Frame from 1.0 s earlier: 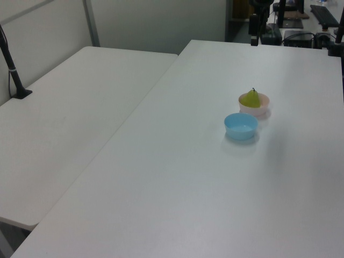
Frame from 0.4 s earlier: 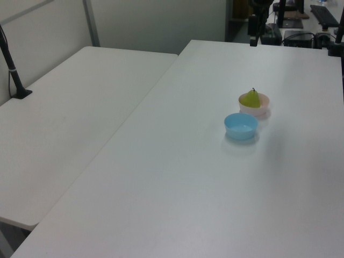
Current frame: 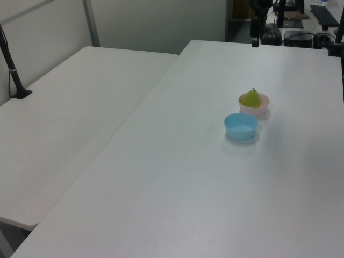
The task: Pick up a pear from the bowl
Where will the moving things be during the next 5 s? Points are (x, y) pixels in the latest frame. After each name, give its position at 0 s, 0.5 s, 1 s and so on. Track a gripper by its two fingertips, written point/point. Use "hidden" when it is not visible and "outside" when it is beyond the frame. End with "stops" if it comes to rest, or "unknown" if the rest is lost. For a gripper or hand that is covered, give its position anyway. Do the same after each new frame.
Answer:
green pear: (251, 101) (251, 101) (251, 101) (251, 101) (251, 100) (253, 94) (255, 71) (253, 68) (252, 74) (254, 79) (254, 79)
gripper: (260, 36)/(255, 47) (260, 54)/(259, 65) (255, 79)/(254, 90) (253, 92)/(252, 102) (254, 97)/(254, 105) (257, 92)/(257, 99) (258, 63)/(257, 70) (259, 56)/(257, 63) (257, 73)/(255, 80) (257, 73)/(255, 82) (254, 53)/(249, 64)

